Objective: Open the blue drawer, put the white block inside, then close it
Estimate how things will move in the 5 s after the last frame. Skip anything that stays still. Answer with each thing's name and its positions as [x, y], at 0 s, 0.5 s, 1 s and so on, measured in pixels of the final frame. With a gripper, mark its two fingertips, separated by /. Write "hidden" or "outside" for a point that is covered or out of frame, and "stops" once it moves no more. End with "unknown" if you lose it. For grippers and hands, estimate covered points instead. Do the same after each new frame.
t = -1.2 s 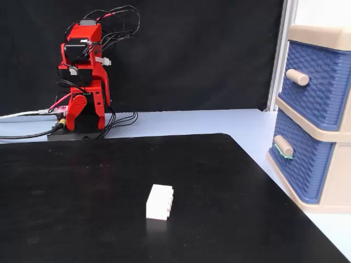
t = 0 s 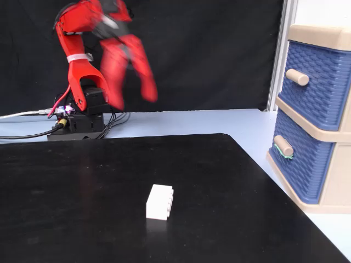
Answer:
white block: [160, 202] [160, 202] [160, 202] [160, 202] [160, 202] [160, 202] [160, 202] [160, 202] [160, 202] [159, 202] [165, 191]
blue drawer with green-banded handle: [341, 152] [341, 152] [341, 152] [341, 152] [333, 152] [291, 150] [276, 150] [268, 150] stops
red gripper: [118, 108]/[152, 100] [196, 137]/[213, 112] [248, 156]/[256, 128] [271, 162]/[279, 134] [272, 160]/[278, 141] [228, 155]/[235, 140] [187, 141]/[205, 127] [147, 125]/[179, 112] [130, 183]/[170, 179] [137, 199]/[175, 196] [152, 193]/[181, 190]

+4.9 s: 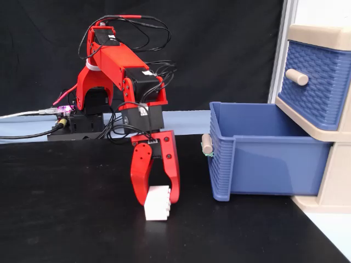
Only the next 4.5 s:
white block: [157, 203] [195, 142] [226, 94] hidden hidden hidden hidden hidden hidden hidden
blue drawer with green-banded handle: [268, 150] [268, 150] [268, 150] [268, 150] [268, 150] [290, 151] [333, 152] [341, 152] stops
red gripper: [144, 205]/[174, 202] [184, 146]/[210, 140] [211, 103]/[235, 94] [188, 117]/[217, 113] [166, 131]/[200, 132] [195, 145]/[230, 140] [245, 152]/[276, 138] [128, 124]/[169, 121] [70, 123]/[106, 122] [70, 133]/[100, 133]

